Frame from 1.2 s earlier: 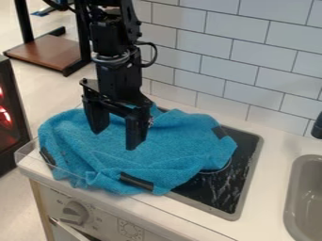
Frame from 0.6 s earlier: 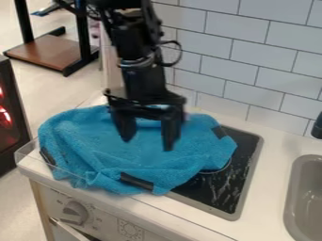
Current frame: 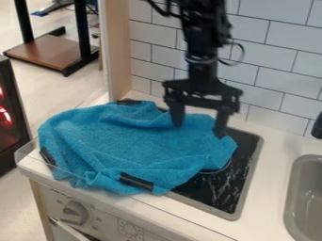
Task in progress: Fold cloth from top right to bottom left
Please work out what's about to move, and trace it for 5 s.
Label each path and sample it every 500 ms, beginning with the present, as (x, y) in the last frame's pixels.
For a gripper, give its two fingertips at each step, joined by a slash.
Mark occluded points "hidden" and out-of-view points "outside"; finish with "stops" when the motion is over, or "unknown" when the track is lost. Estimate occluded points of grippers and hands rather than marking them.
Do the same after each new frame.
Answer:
blue cloth: (133, 146) (133, 146) (133, 146) (133, 146) (136, 147) (140, 147) (133, 147) (122, 148) (118, 149) stops
black robot gripper: (177, 127)/(217, 135) (195, 132)/(234, 137) (207, 141)/(244, 147) (218, 146)/(240, 149) (225, 138)/(239, 141) (231, 129)/(241, 131) (202, 112)/(210, 113) (151, 110)/(159, 111) (117, 128)/(124, 130) (109, 144)/(117, 146) (100, 147)/(121, 150)

